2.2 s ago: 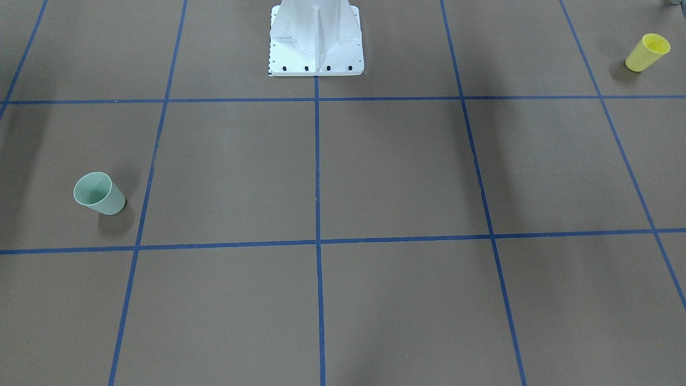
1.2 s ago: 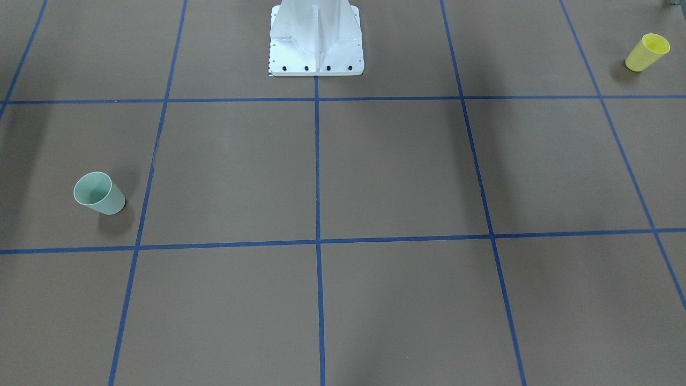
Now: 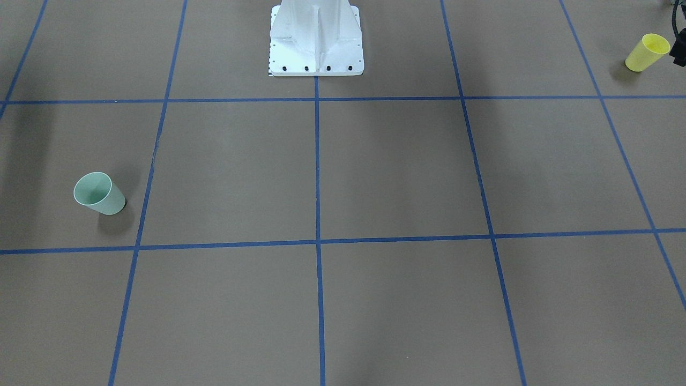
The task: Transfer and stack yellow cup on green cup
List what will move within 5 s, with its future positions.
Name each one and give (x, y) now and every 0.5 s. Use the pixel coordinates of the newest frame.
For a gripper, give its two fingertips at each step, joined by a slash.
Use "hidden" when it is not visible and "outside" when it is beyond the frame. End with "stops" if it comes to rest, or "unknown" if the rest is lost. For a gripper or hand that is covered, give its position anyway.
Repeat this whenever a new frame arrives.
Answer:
robot's left gripper: outside/(681, 63) (679, 30)/(661, 65) (653, 25)/(649, 61) (632, 35)/(639, 66) (623, 45)/(636, 72) (632, 45)/(648, 70) (635, 42)/(652, 66) (636, 40)/(655, 63) (637, 40)/(653, 60) (644, 34)/(655, 53) outside

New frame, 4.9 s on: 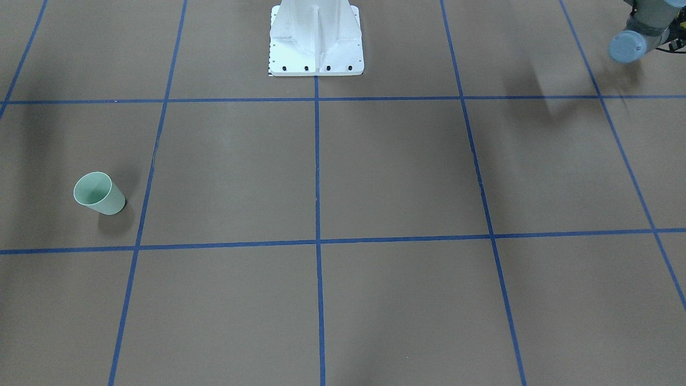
yellow cup: hidden hidden hidden hidden hidden (524, 247) (479, 226) (398, 190) (349, 167) (318, 151) (302, 137)
robot's left gripper: (678, 6)/outside outside outside outside outside/(685, 219) (588, 238)/(559, 256) (475, 242)/(439, 237) (405, 212)/(374, 194) (356, 180)/(331, 157) (325, 171)/(302, 146) (306, 156)/(287, 131)
robot's right gripper: outside outside outside outside outside outside outside outside (59, 169)/(9, 186) (165, 155)/(120, 177) (250, 142)/(212, 161)

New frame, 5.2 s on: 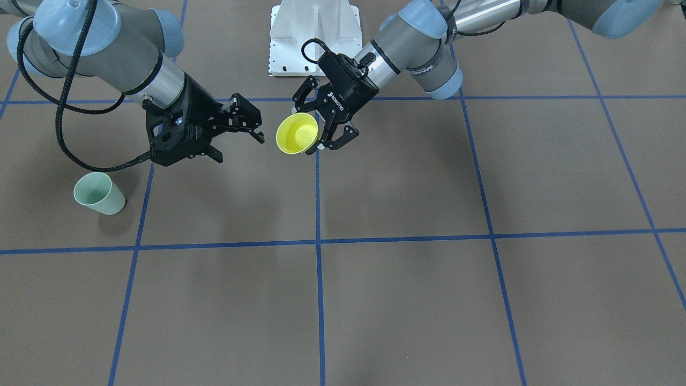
yellow cup: (298, 133) (289, 129) (281, 125) (274, 123) stops
robot's left gripper: (304, 154)/(286, 129) (302, 155)/(285, 131) (286, 144)/(271, 119) (276, 143)/(261, 118) stops
robot's right gripper: (260, 141)/(223, 159) (266, 140)/(228, 158) (270, 143)/(233, 160) (279, 138)/(243, 155) (280, 135)/(247, 151) (274, 130)/(243, 146) (271, 132)/(243, 146) (270, 133)/(246, 145) (265, 136)/(251, 143) stops

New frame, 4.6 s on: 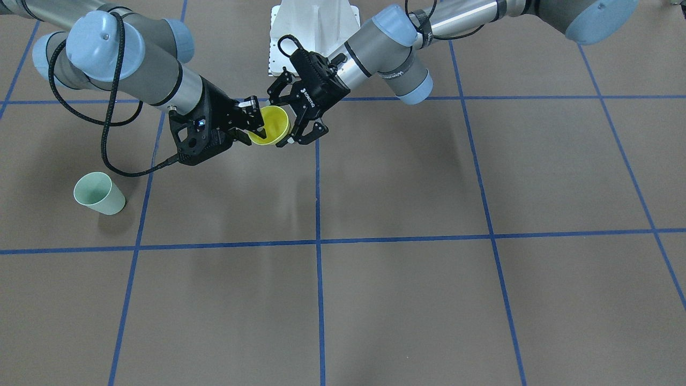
yellow cup: (269, 125) (269, 125) (270, 125) (270, 126) (269, 127) (267, 128) (259, 136) (210, 166) (163, 193) (122, 193) (81, 192)
robot's left gripper: (274, 146)/(258, 120) (274, 146)/(258, 120) (274, 146)/(259, 120) (274, 146)/(258, 120) (278, 149)/(256, 114) (279, 150)/(257, 115) (279, 149)/(256, 114) (283, 153)/(259, 118) (334, 192)/(303, 162) (395, 214)/(355, 193) (425, 207)/(380, 191)
robot's right gripper: (265, 135)/(251, 142) (263, 135)/(253, 140) (260, 136)/(252, 140) (257, 137)/(255, 138) (257, 136)/(255, 137) (253, 139)/(252, 140) (245, 145)/(243, 146) (214, 166)/(213, 166) (137, 203)/(135, 203) (75, 215)/(73, 215) (50, 206)/(48, 206)

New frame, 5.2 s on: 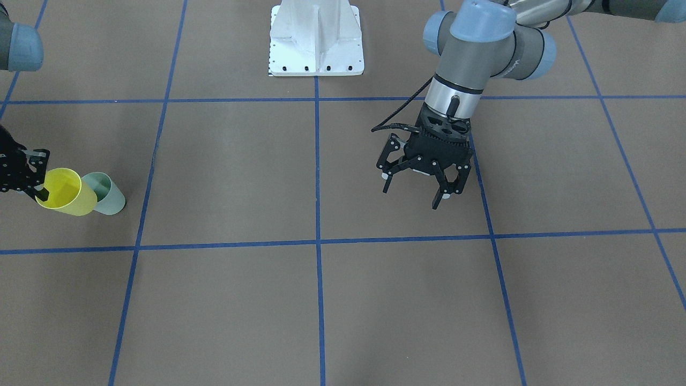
yellow cup: (68, 192) (73, 187) (79, 182) (84, 180) (88, 184) (91, 187) stops
robot's left gripper: (431, 208)/(386, 193) (437, 210)/(392, 195) (442, 212)/(396, 197) (442, 212)/(397, 198) (443, 213)/(397, 198) (443, 213)/(397, 198) (446, 214)/(399, 200) (485, 220)/(436, 205) (604, 231)/(546, 213) outside/(654, 203) outside
robot's right gripper: (46, 199)/(44, 199) (50, 190)/(48, 190) (64, 186)/(62, 186) (61, 184)/(59, 185) (64, 186)/(62, 186) (69, 187)/(66, 188) (78, 185)/(60, 190) (86, 178)/(41, 190) (55, 180)/(7, 191) outside outside

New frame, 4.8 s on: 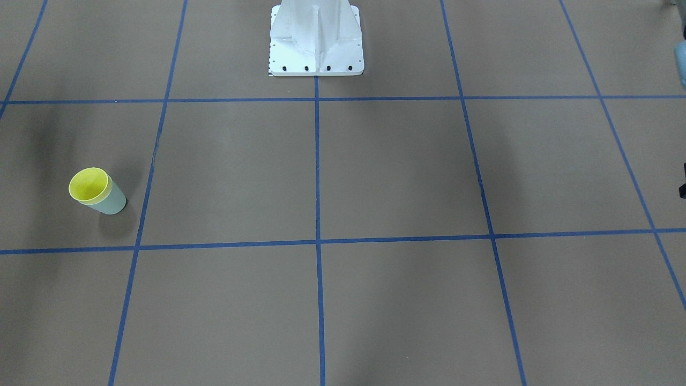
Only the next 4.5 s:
robot's left gripper: outside/(685, 195) outside outside outside outside outside stops

